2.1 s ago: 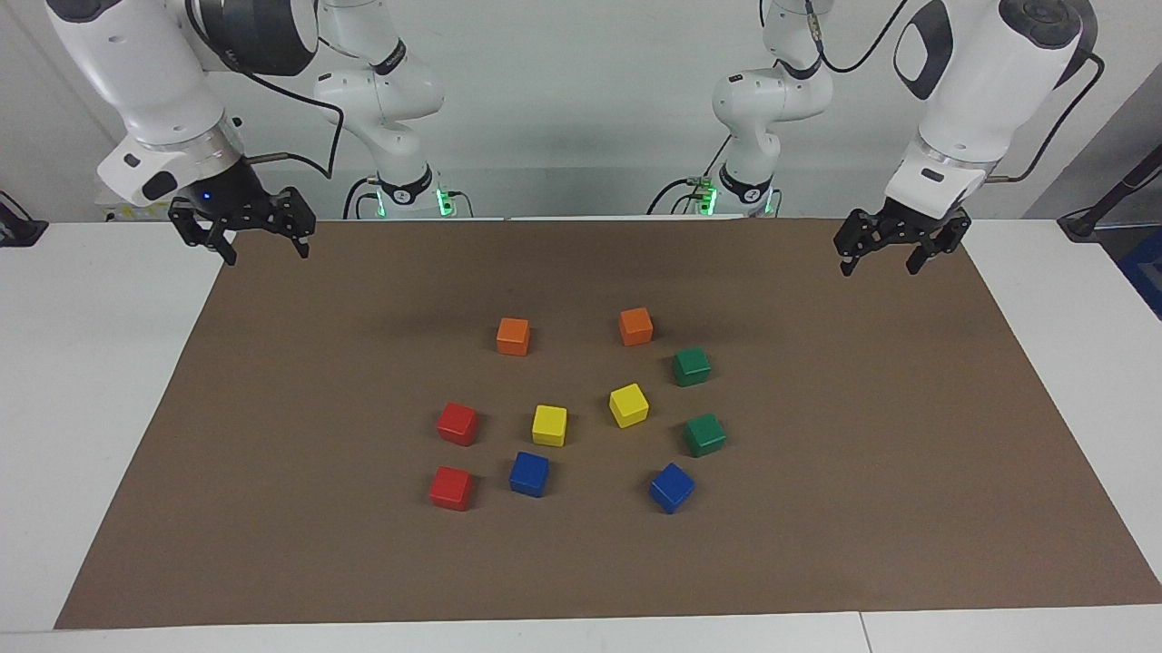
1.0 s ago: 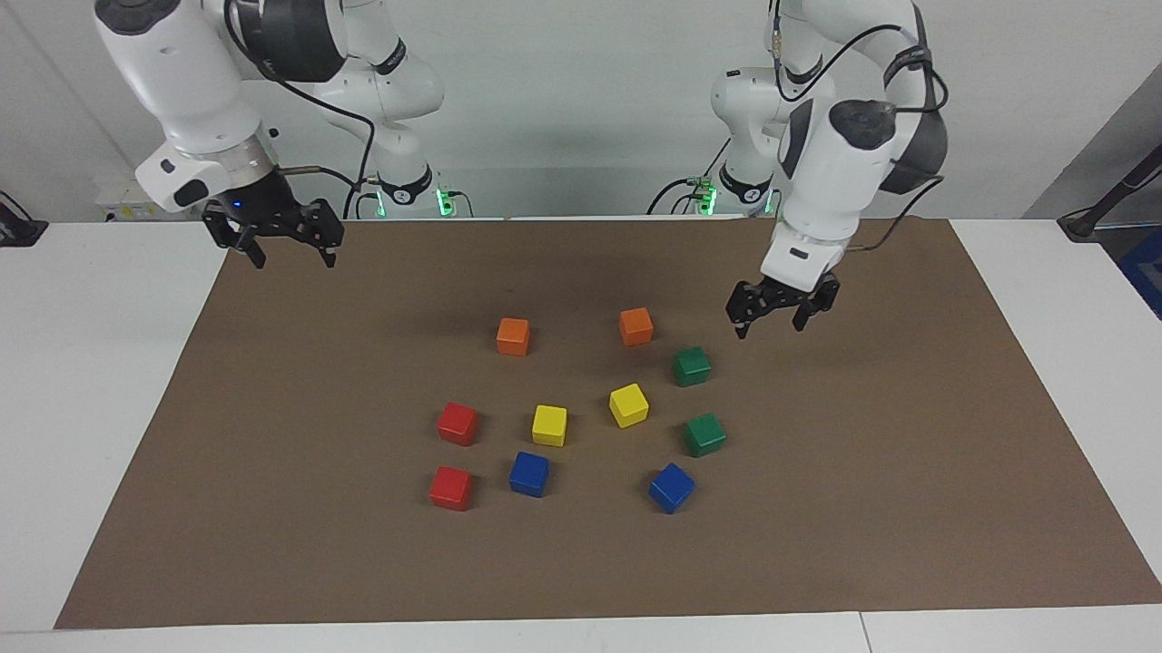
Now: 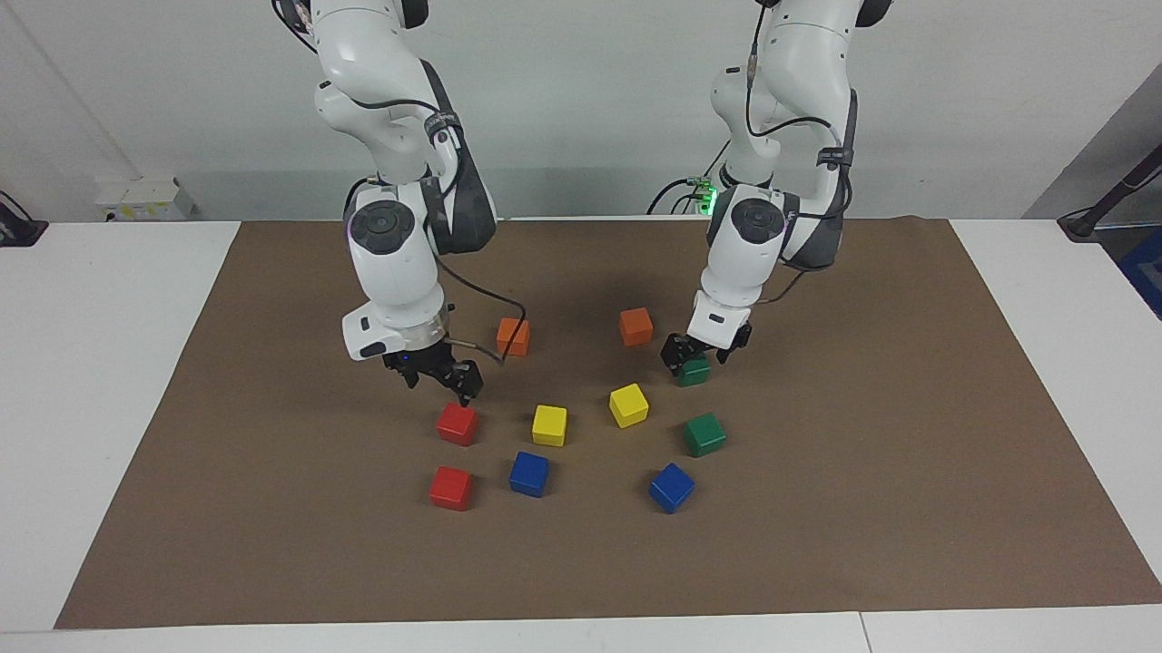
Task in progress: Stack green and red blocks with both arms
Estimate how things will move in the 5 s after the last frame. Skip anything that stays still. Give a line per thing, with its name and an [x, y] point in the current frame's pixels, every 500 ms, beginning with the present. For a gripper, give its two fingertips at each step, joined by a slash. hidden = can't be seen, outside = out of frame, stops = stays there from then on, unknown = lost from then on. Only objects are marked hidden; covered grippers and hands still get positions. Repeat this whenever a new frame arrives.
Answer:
red block: [457, 423] [457, 423] [457, 424] [452, 423] [440, 420] [378, 400] [314, 397] [301, 412] stops
green block: [690, 366] [696, 366] [778, 366] [853, 374] [857, 384] stops
green block: [704, 434] [704, 434] [704, 434] [704, 434] [704, 434] [704, 434] [704, 434] [704, 434] [705, 434] [717, 428] [794, 396]
robot's left gripper: [676, 375]/[718, 362] [674, 378]/[705, 368] [767, 373]/[793, 367] [842, 375]/[870, 374] [844, 389]/[871, 388] [838, 388]/[886, 388] [748, 410]/[794, 394] [723, 448]/[761, 420] [694, 448]/[734, 425] [695, 450]/[729, 430] [782, 401]/[809, 391]
robot's right gripper: [416, 386]/[464, 404] [433, 402]/[479, 419] [426, 409]/[473, 423] [430, 415]/[473, 427] [437, 421]/[464, 428] [364, 393]/[395, 396] [291, 394]/[323, 393] [291, 417]/[322, 416] [280, 417]/[323, 416] [251, 393]/[311, 390] [356, 412]/[416, 416]

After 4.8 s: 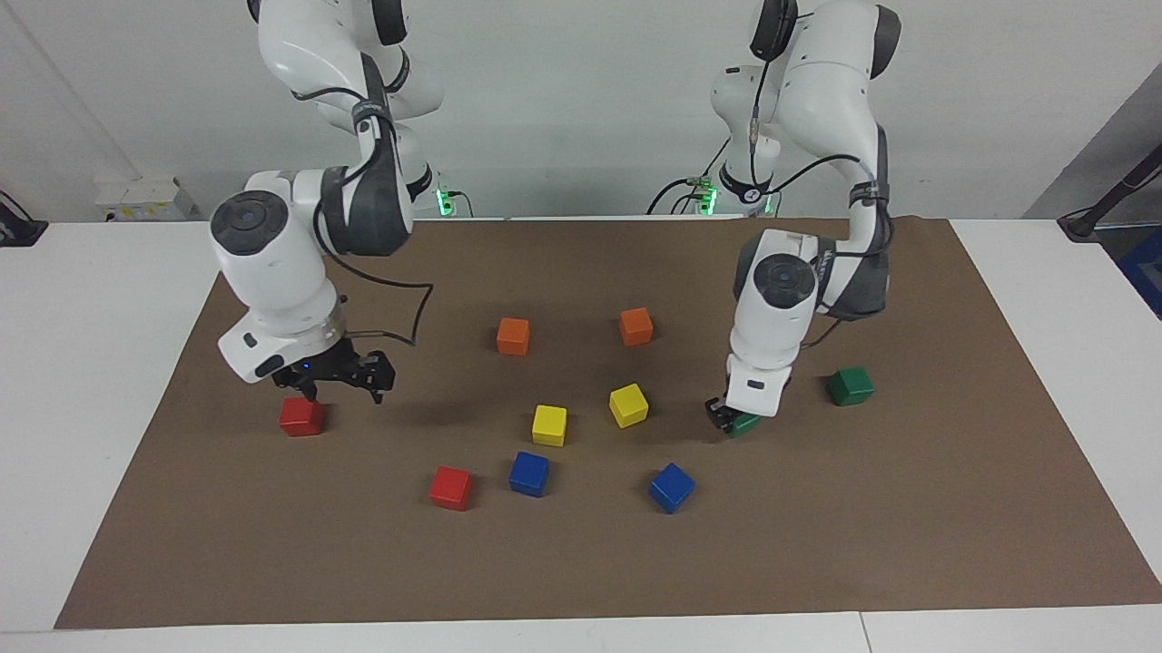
red block: [450, 488] [450, 488] [450, 488] [450, 488] [445, 488] [382, 465] [308, 422] [289, 410] stops
green block: [739, 415] [868, 372] [883, 372] [870, 375] stops
robot's left gripper: [729, 429]/[754, 416] [860, 378]/[890, 372] [866, 382]/[895, 379] [856, 385]/[884, 383] [854, 383]/[884, 380] [869, 364]/[922, 359] [892, 260]/[951, 252] [889, 253]/[946, 247] stops
robot's right gripper: [316, 397]/[377, 399] [410, 451]/[467, 455] [421, 480]/[477, 485] [418, 492]/[472, 500] [430, 499]/[461, 504] [377, 480]/[411, 484] [286, 425]/[320, 426] [275, 419]/[307, 420] [272, 422]/[305, 422] [270, 413]/[320, 414] [254, 365]/[312, 364]

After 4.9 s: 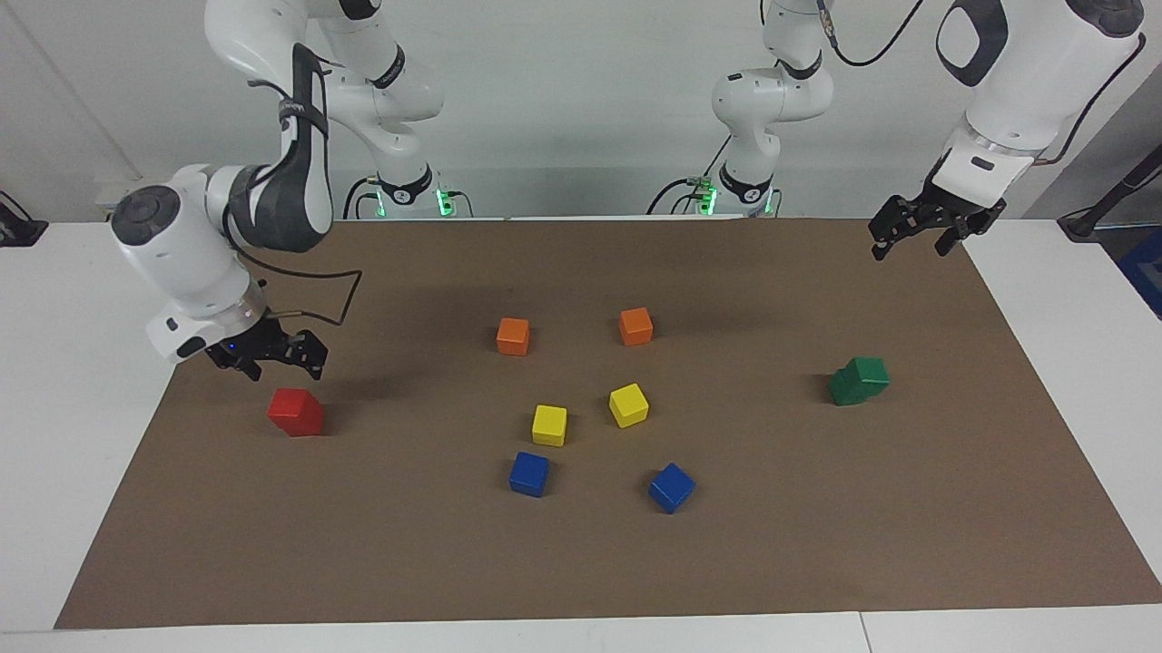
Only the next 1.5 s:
robot's right gripper: [260, 378]/[316, 377] [242, 282]/[305, 277] [236, 260]/[300, 256] [236, 262]/[301, 259]

